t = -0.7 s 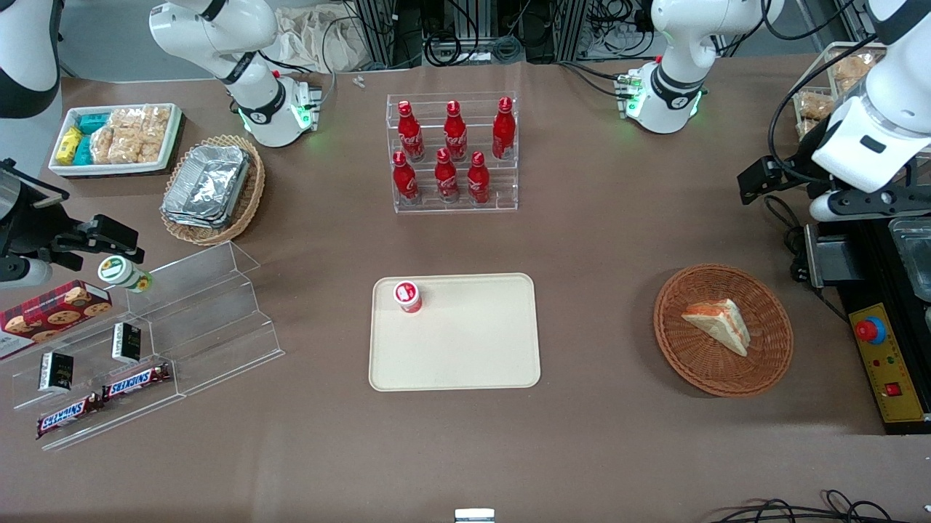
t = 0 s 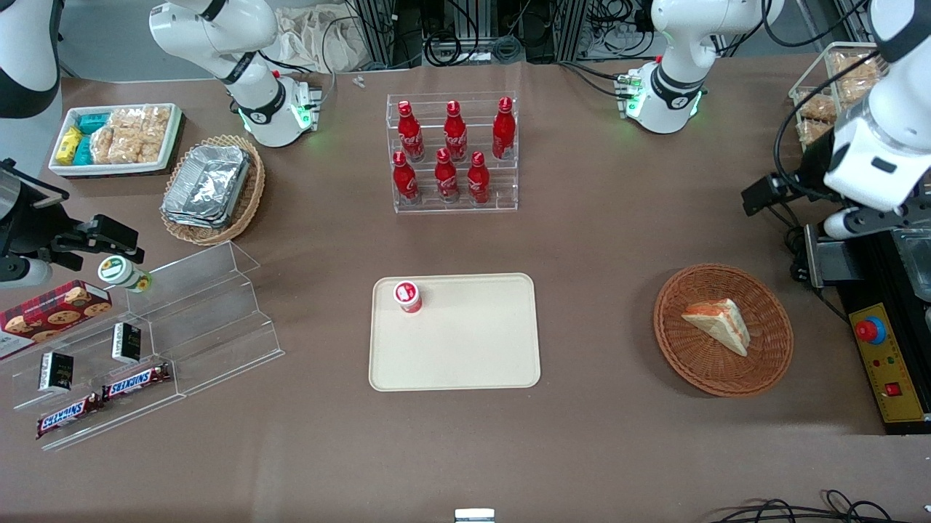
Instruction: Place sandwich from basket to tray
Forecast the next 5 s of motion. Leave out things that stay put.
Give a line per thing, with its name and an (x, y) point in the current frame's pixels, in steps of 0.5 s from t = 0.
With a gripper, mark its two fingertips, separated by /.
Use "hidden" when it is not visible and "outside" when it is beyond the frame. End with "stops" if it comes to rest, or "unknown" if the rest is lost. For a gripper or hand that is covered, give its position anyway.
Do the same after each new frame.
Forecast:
triangular sandwich: (720, 323) (720, 323) (720, 323) (720, 323) (723, 318) (740, 289) hidden hidden hidden hidden (519, 331)
right gripper: (832, 228)/(896, 222) (795, 263)/(830, 266) (757, 297)/(764, 309) (732, 317)/(722, 334) (727, 314)/(717, 328) (746, 282)/(736, 296) (663, 301)/(664, 310) (580, 319)/(591, 324) (513, 335)/(535, 335) (540, 332)/(573, 332) (567, 330)/(612, 330)

